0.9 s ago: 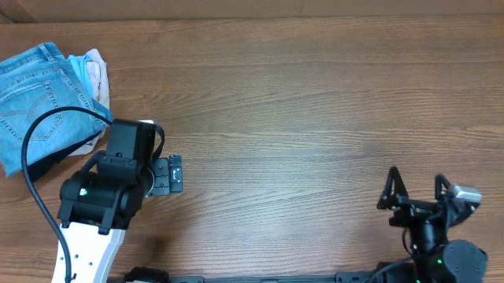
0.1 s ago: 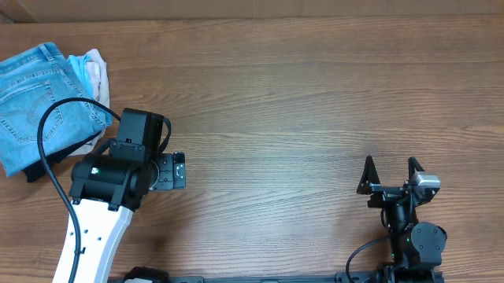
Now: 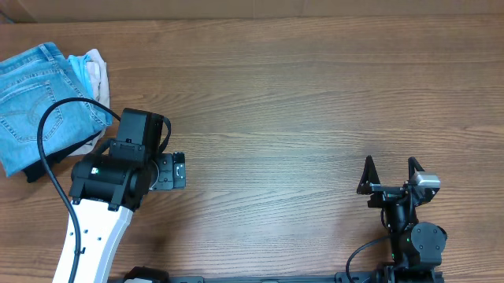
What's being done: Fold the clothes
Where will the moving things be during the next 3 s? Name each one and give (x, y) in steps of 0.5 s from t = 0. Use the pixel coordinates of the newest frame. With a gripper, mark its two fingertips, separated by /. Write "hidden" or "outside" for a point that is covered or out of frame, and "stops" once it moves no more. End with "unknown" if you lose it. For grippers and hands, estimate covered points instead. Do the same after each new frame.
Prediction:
robot's left gripper: (128, 173)/(174, 170) (128, 173)/(174, 170) (119, 169)/(167, 165) (118, 170)/(162, 161) (120, 160)/(165, 155) (133, 166)/(176, 167) (133, 166)/(177, 167)

